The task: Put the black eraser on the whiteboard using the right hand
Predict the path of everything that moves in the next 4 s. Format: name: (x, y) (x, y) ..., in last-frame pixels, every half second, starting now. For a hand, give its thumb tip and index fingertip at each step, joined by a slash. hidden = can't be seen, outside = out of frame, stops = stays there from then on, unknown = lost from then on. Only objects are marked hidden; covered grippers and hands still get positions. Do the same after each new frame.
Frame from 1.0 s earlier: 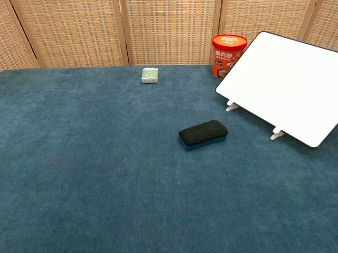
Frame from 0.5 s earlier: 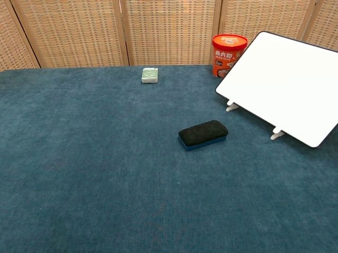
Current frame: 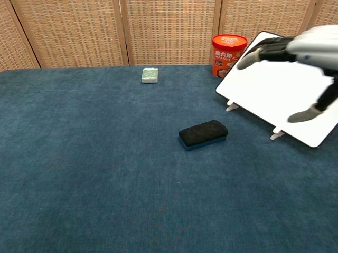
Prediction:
black eraser with blue base: (203, 135) (203, 135) (203, 135) (204, 132) (229, 95) (283, 70) (304, 82) (299, 84) (299, 84)
five-fingered robot hand: (289, 120)/(239, 67) (218, 144)/(178, 114) (210, 143)/(184, 123) (203, 139)/(192, 123) (227, 104)/(217, 86) (279, 79)/(269, 61) (301, 90)/(287, 68) (310, 90)/(278, 41) (337, 75)/(312, 7)

